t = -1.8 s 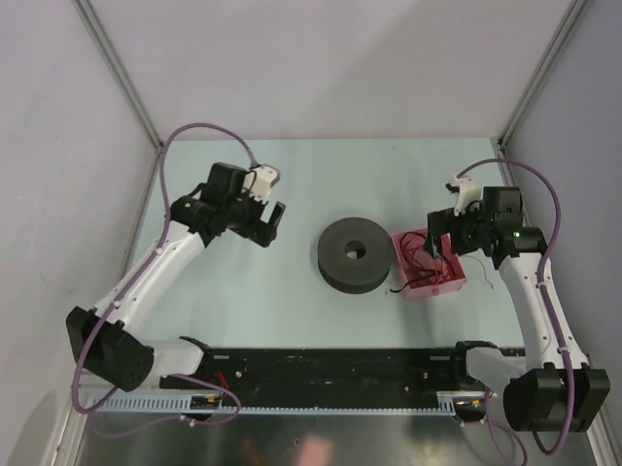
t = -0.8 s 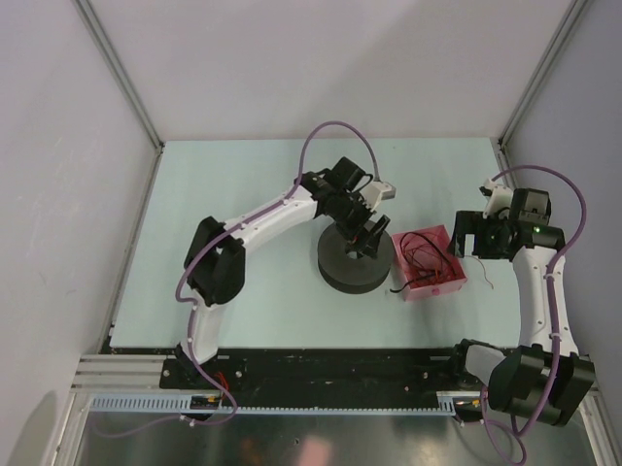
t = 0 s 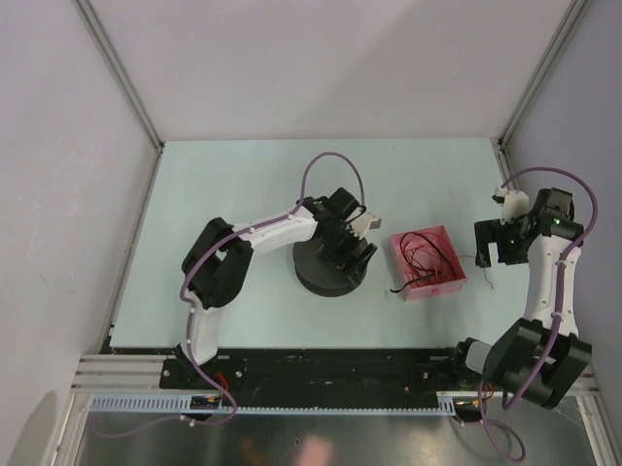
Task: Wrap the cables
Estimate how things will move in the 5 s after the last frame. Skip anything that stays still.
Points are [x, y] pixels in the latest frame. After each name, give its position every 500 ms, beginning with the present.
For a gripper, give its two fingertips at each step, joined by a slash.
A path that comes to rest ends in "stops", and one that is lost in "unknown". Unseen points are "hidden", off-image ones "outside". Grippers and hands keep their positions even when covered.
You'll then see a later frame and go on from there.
dark grey spool: [329, 259] [315, 261] [308, 261] stops
thin red wire: [441, 263] [441, 263] [441, 257] [439, 244] [438, 238] [437, 234] [437, 232] [439, 238] [438, 240] [439, 234] [444, 194]
black cable tangle: [424, 260] [424, 260] [424, 259] [427, 258] [428, 256] [428, 254] [428, 253] [428, 252] [428, 252] [429, 252] [435, 246]
robot's left gripper: [339, 267]/[358, 283] [309, 265]/[328, 282] [310, 240]/[326, 264] [365, 195]/[377, 223] [427, 213]/[436, 235] [445, 217]/[451, 231] [452, 223]/[452, 223] [454, 221]/[454, 221] [454, 222]/[454, 222] [452, 212]/[452, 212] [444, 133]/[444, 133]
robot's right gripper: [477, 262]/[512, 257] [475, 265]/[493, 259] [470, 257]/[470, 257] [479, 202]/[479, 202] [467, 181]/[467, 181] [467, 175]/[467, 175] [474, 175]/[476, 174] [462, 236]/[470, 232] [447, 250]/[452, 247] [454, 252]/[454, 252] [465, 257]/[465, 257]

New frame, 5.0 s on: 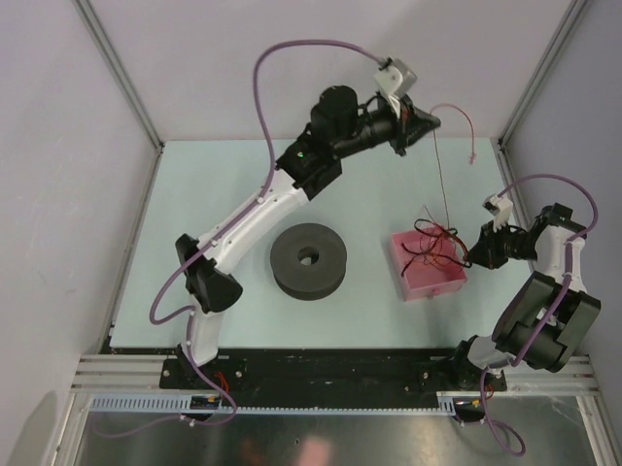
thin red wire: [444, 190] [425, 169] [397, 157] [383, 152] [387, 151] [352, 128] [292, 111] [268, 140] [300, 198] [307, 225] [305, 238]
robot's left gripper: [439, 121]/[439, 121] [396, 64]/[396, 64] [347, 24]/[347, 24] [372, 36]/[372, 36] [377, 37]/[377, 37] outside outside outside [145, 56]/[145, 56] [227, 202]/[252, 222] [361, 210]/[356, 240]
robot's right gripper: [465, 257]/[465, 257] [466, 258]/[466, 258] [464, 265]/[469, 262] [437, 241]/[455, 225] [381, 224]/[389, 216] [404, 237]/[409, 233] [429, 248]/[432, 246] [434, 258]/[438, 254] [434, 254]/[434, 254] [429, 254]/[429, 254] [428, 255]/[428, 255]

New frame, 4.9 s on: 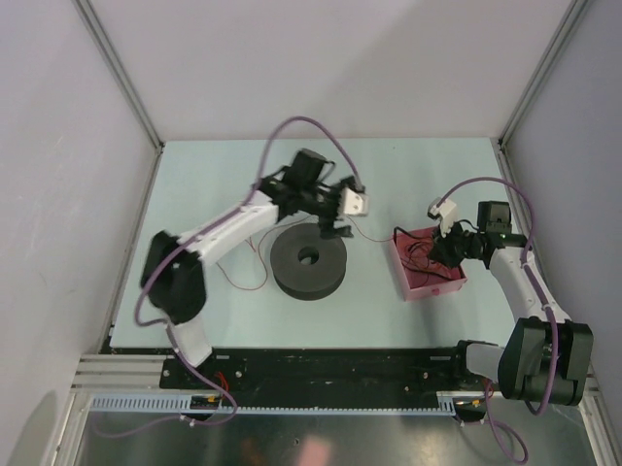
thin red wire: [305, 238] [304, 239] [302, 240] [298, 235] [290, 221] [282, 206] [268, 206] [257, 212] [251, 216] [246, 218] [251, 221]
pink bin: [429, 263] [429, 263] [429, 263] [429, 263] [429, 263] [429, 263] [429, 263] [429, 263] [441, 260] [448, 258] [448, 258]
black cable tangle: [427, 254] [427, 254] [427, 254] [427, 254] [427, 253] [427, 252] [428, 251] [428, 251] [439, 252] [445, 252] [445, 252]
robot's left gripper: [358, 206]/[353, 236] [391, 245]/[381, 265] [382, 240]/[375, 258] [388, 226]/[383, 241] [378, 229]/[378, 229] [346, 132]/[346, 132] [281, 133]/[281, 133] [267, 149]/[267, 149] [253, 160]/[253, 160] [235, 169]/[235, 169] [229, 173]/[229, 173]
robot's right gripper: [428, 255]/[428, 255] [428, 256]/[428, 256] [428, 258]/[428, 258] [428, 259]/[428, 259] [430, 262]/[430, 262] [430, 269]/[431, 269] [425, 263]/[442, 249] [413, 253]/[427, 242] [433, 259]/[444, 254] [433, 254]/[454, 241] [424, 243]/[445, 226]

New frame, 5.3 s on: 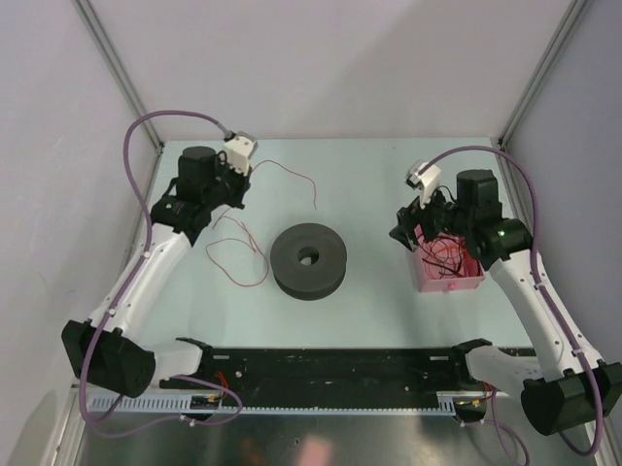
thin red wire: [255, 223] [261, 208] [273, 198] [285, 221] [287, 225] [288, 224] [300, 210] [312, 196] [322, 187] [325, 191] [326, 191]
robot's left gripper: [248, 184]/[248, 184] [271, 136]/[271, 136] [296, 128]/[296, 128] [268, 136]/[289, 156] [239, 206]/[241, 227] [253, 226]/[246, 242] [249, 236]/[249, 237] [243, 130]/[243, 130] [298, 142]/[298, 142] [311, 158]/[311, 158] [308, 147]/[310, 166]
robot's right gripper: [391, 232]/[410, 212] [375, 213]/[393, 196] [352, 199]/[369, 186] [351, 202]/[371, 185] [355, 215]/[372, 198] [356, 219]/[371, 203] [358, 219]/[374, 203] [346, 209]/[360, 194] [319, 154]/[335, 136] [316, 163]/[326, 152] [325, 167]/[325, 167]

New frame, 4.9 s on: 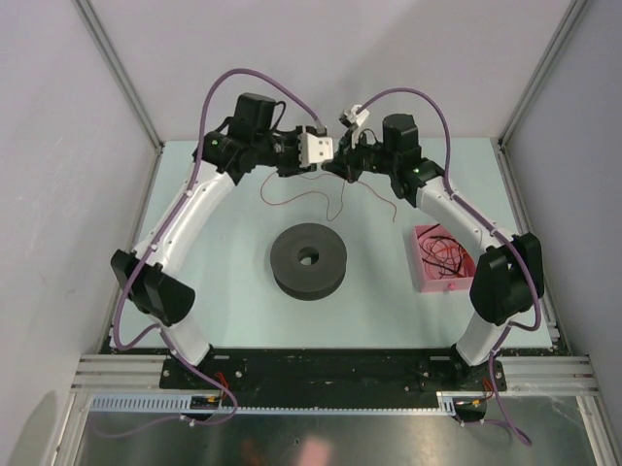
robot's left gripper: [314, 151]/[315, 166] [303, 155]/[304, 173] [310, 169]/[309, 176] [308, 169]/[307, 174] [306, 170]/[306, 170] [319, 161]/[319, 161] [315, 155]/[315, 155] [306, 149]/[306, 149] [305, 142]/[305, 142] stops
robot's right gripper: [323, 166]/[323, 166] [329, 170]/[329, 170] [325, 176]/[325, 176] [324, 176]/[324, 176] [324, 176]/[324, 176] [317, 174]/[317, 174] [305, 178]/[305, 178] [290, 182]/[290, 182] [310, 174]/[319, 161] [297, 173]/[309, 152] [299, 173]/[313, 154]

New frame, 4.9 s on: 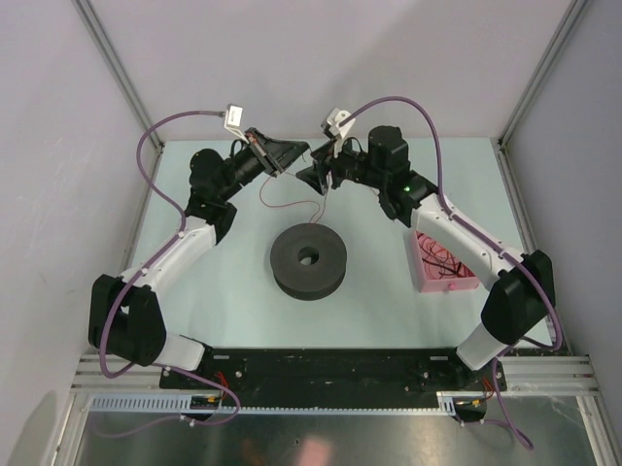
thin red wire: [322, 190] [322, 190] [321, 190] [323, 188] [332, 180] [358, 177] [363, 180] [359, 182] [358, 185] [352, 191] [347, 201]
robot's left gripper: [307, 144]/[307, 144] [307, 143]/[307, 143] [306, 144]/[306, 144] [301, 142]/[304, 142] [264, 158]/[287, 163] [263, 220]/[283, 232] [289, 265]/[292, 298] [304, 267]/[304, 293] [307, 250]/[307, 250] [301, 258]/[301, 258] [299, 253]/[301, 264]
robot's right gripper: [298, 173]/[311, 155] [296, 168]/[313, 149] [300, 155]/[306, 149] [308, 147]/[308, 147] [359, 123]/[359, 123] [443, 100]/[443, 100] [420, 126]/[420, 126] [409, 135]/[409, 135] [399, 142]/[399, 142] [376, 172]/[376, 172] [347, 239]/[347, 239]

